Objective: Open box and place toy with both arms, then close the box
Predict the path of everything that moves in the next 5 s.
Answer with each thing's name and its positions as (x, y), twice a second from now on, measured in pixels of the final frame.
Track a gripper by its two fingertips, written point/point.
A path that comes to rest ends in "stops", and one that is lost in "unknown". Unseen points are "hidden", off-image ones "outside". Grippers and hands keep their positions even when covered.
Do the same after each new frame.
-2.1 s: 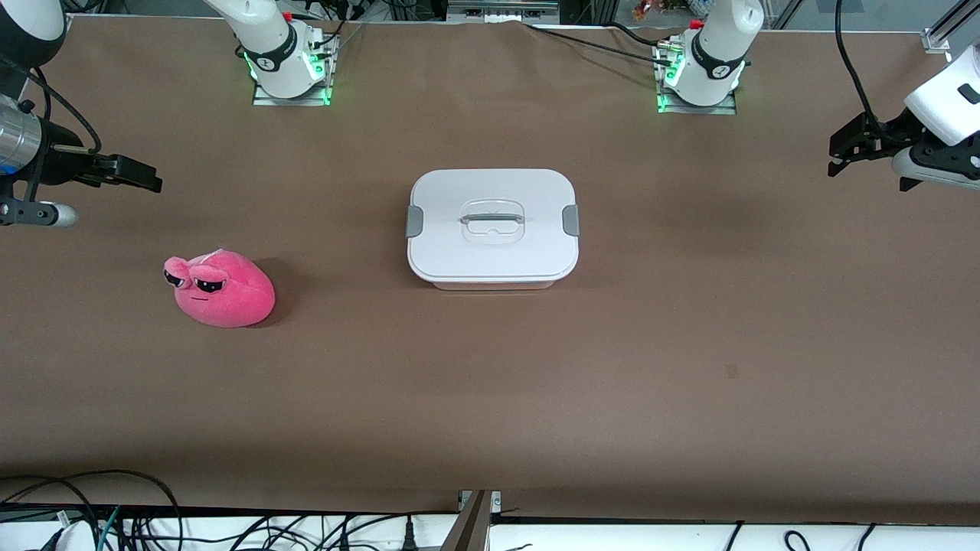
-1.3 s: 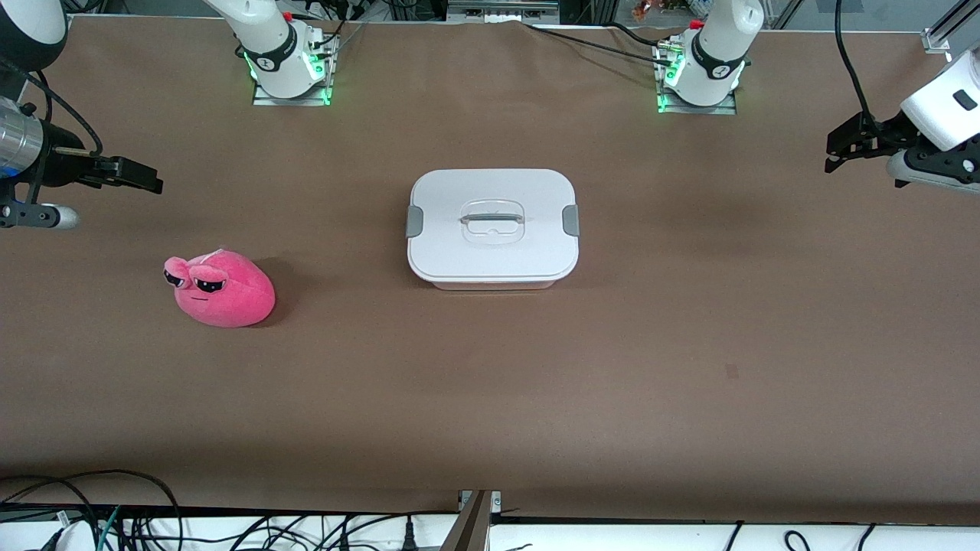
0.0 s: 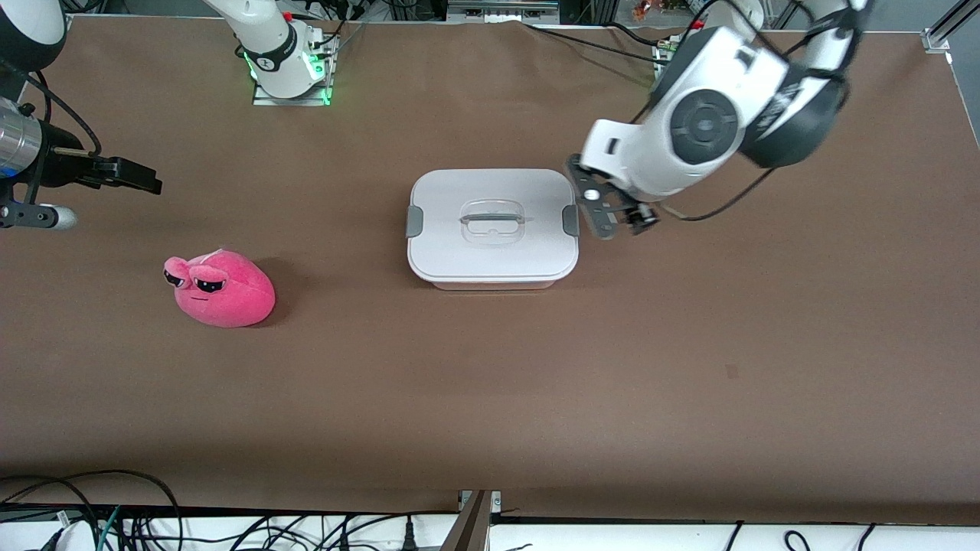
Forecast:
white box lid with handle: (492, 225) (492, 225) (492, 225) (492, 225) (519, 220) (555, 213) (613, 218) (689, 233) (764, 247) (791, 252) (793, 251)
robot's left gripper: (602, 170)/(623, 217) (512, 175)/(520, 219) (493, 188)/(496, 230) (493, 196)/(494, 226) (492, 212)/(492, 215) (520, 193)/(520, 196) (644, 225)/(645, 229) (772, 245)/(773, 249) (797, 245)/(797, 249) stops
robot's right gripper: (102, 183)/(157, 188) (103, 184)/(157, 189) (104, 185)/(159, 190) (104, 185)/(159, 191) (105, 186)/(159, 191) (104, 186)/(159, 192) (107, 199)/(161, 206) (129, 218)/(180, 225) (161, 234)/(207, 239) (181, 237)/(225, 242) (187, 250)/(229, 255)

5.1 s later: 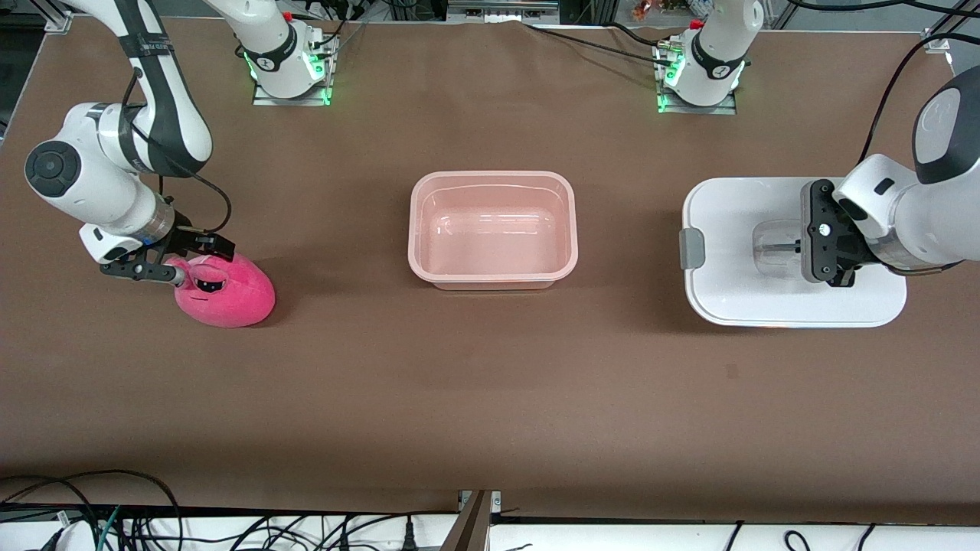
pink plush toy: (222, 289) (222, 291) (223, 292) (221, 286) (246, 261) (306, 235) (359, 223) (393, 222) (405, 223) stops
robot's right gripper: (186, 253)/(228, 258) (187, 266)/(229, 271) (200, 273)/(219, 275) (206, 276)/(210, 277) (209, 244)/(213, 245) (292, 211)/(295, 213) (364, 188)/(367, 190) (395, 190)/(397, 193) (411, 194)/(413, 197) (414, 195)/(415, 198) (421, 203)/(422, 206)

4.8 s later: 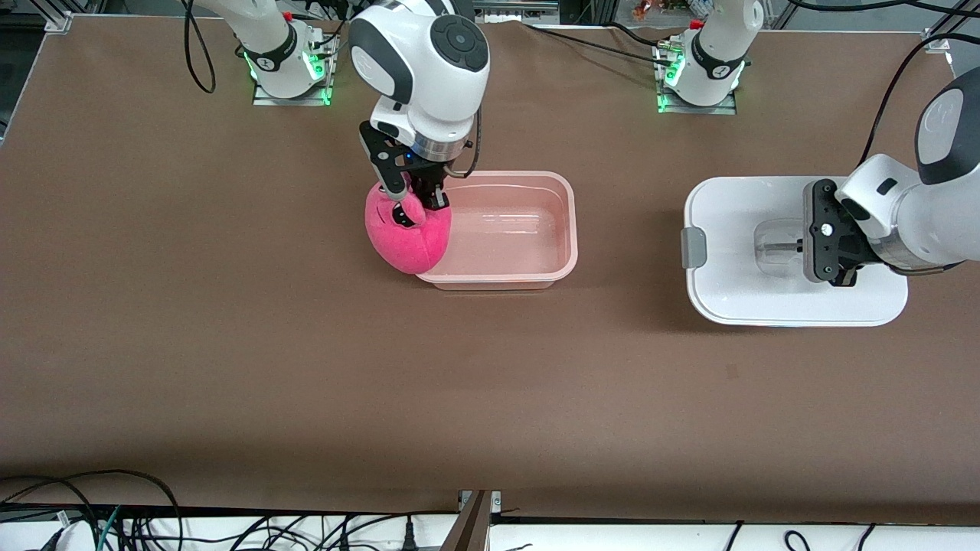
white box lid with handle: (793, 251) (793, 251) (793, 251) (792, 250) (791, 250) (727, 243) (623, 233) (528, 224) (496, 222) stops
pink plush toy: (407, 228) (417, 226) (437, 225) (464, 227) (490, 230) hidden hidden hidden hidden hidden hidden
robot's left gripper: (802, 243)/(803, 247) (803, 243)/(803, 247) (802, 243)/(803, 247) (803, 243)/(803, 247) (802, 243)/(803, 247) (733, 236)/(733, 240) (637, 232)/(637, 236) (528, 213)/(528, 216) (493, 206)/(493, 209) (492, 214)/(492, 217) (495, 214)/(495, 217)
robot's right gripper: (417, 201)/(418, 204) (429, 205)/(434, 215) (473, 176)/(497, 210) (502, 157)/(531, 188) (443, 159)/(484, 187) (291, 206)/(346, 222) (142, 239)/(202, 242) (77, 227)/(135, 229) (58, 195)/(119, 197) (66, 196)/(126, 197) (67, 198)/(126, 199)

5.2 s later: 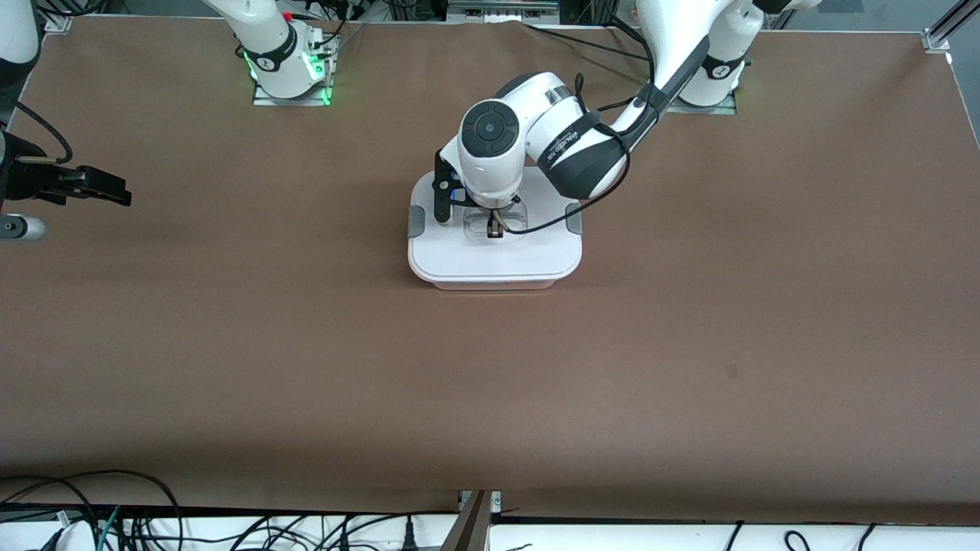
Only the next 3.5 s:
robot's left gripper: (495, 214)/(495, 217) (492, 217)/(492, 220) (493, 214)/(493, 221) (503, 194)/(505, 232) (573, 183)/(605, 225) (679, 197)/(732, 232) (781, 197)/(848, 218) (797, 194)/(859, 196)

